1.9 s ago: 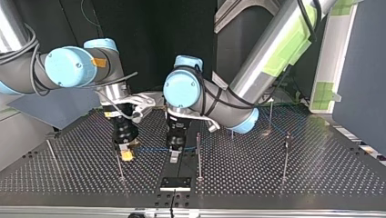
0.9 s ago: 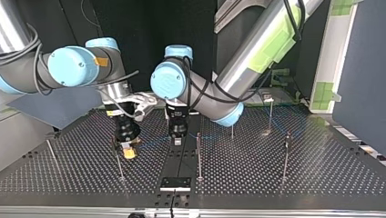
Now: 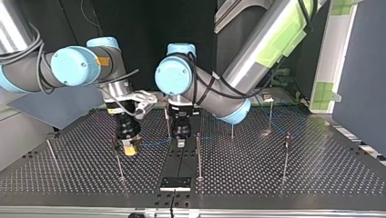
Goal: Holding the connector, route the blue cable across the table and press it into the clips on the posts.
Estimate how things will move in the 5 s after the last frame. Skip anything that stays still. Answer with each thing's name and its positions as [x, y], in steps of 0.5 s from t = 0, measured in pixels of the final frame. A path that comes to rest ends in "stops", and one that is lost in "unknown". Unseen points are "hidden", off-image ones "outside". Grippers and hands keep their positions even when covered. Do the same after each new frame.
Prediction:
thin blue cable: [227, 125] [227, 123] [227, 120] [227, 116] [227, 114] [227, 113] [226, 113] [225, 113] [224, 116] [222, 118] [221, 118]
small cable connector: [134, 146] [139, 138] [142, 126] [145, 114] [148, 105] [148, 99] [144, 102] [141, 105] [135, 112] [130, 116] [129, 117]
robot's left gripper: [181, 146] [177, 136] [181, 124] [185, 109] [187, 107] [185, 106] [182, 106] [179, 112] [179, 120] [183, 127] [185, 123]
robot's right gripper: [135, 146] [139, 141] [141, 124] [144, 114] [148, 103] [149, 98] [143, 101] [140, 104] [136, 111] [131, 116] [129, 116]

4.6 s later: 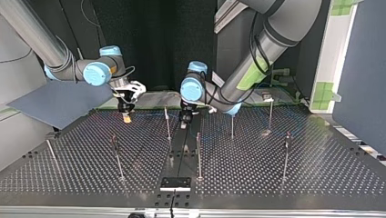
small cable connector: [130, 117] [129, 117] [128, 117] [124, 118] [120, 119] [116, 119] stops
robot's left gripper: [183, 127] [185, 121] [183, 114] [170, 101] [158, 101] [153, 97] [149, 105] [146, 110] [146, 108] [151, 115] [150, 116]
robot's right gripper: [130, 116] [129, 116] [128, 117] [124, 117] [120, 118] [116, 118] stops

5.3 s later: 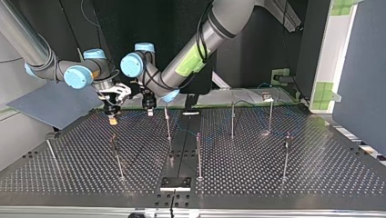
thin blue cable: [214, 117] [213, 118] [211, 119] [210, 119] [206, 120] [200, 121] [198, 122] [196, 124] stops
small cable connector: [116, 119] [115, 122] [107, 130] [107, 132] [99, 134] [90, 139] [87, 140] [86, 141] [83, 141] stops
robot's left gripper: [150, 114] [147, 113] [146, 114] [143, 119] [141, 122] [137, 129] [136, 140] [139, 150] [144, 153] [144, 149] [145, 141]
robot's right gripper: [116, 118] [115, 122] [108, 130] [107, 132] [100, 136] [91, 139] [89, 141] [87, 141] [83, 142] stops

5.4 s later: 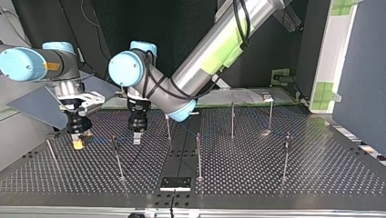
robot's left gripper: [137, 138] [149, 145] [147, 143] [144, 125] [149, 112] [160, 102] [161, 73] [171, 54] [188, 57] [200, 59] [212, 58]

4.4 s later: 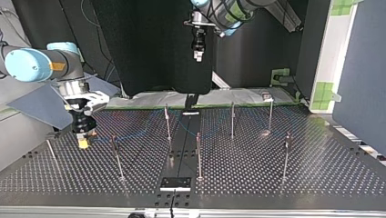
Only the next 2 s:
robot's left gripper: [198, 59] [210, 59] [216, 56] stops

